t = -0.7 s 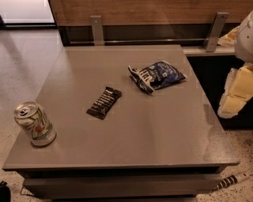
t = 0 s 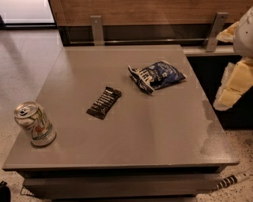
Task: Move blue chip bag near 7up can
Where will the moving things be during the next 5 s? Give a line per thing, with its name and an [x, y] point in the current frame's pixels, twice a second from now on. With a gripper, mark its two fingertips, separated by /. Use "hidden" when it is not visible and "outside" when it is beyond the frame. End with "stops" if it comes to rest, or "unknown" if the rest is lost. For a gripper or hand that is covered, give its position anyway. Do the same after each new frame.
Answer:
blue chip bag: [157, 77] [157, 77] [157, 77] [157, 77] [157, 77] [157, 77] [157, 77] [156, 77] [153, 77] [151, 76] [151, 74]
robot gripper with yellow fingers: [219, 108]/[217, 37] [204, 91]/[208, 31] [188, 75]/[199, 24] [176, 65]/[190, 23] [169, 69]/[183, 30] [163, 74]/[176, 37] [155, 82]/[168, 47] [149, 89]/[160, 56] [146, 89]/[155, 63] [145, 86]/[151, 69] [146, 83]/[150, 71]

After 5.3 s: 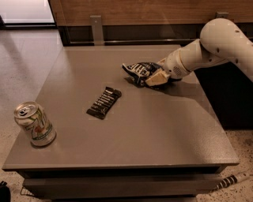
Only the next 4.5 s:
blue chip bag: [151, 74] [155, 70] [156, 65] [142, 72] [126, 82] [109, 93] [92, 105] [91, 106] [90, 108] [90, 139]
robot gripper with yellow fingers: [147, 83]/[150, 71] [151, 78]/[155, 65] [153, 75]/[157, 61] [139, 82]/[144, 65] [126, 93]/[129, 73] [112, 106]/[114, 82] [98, 118]/[99, 92] [96, 118]/[98, 89] [94, 119]/[96, 83] [98, 136]/[102, 68]

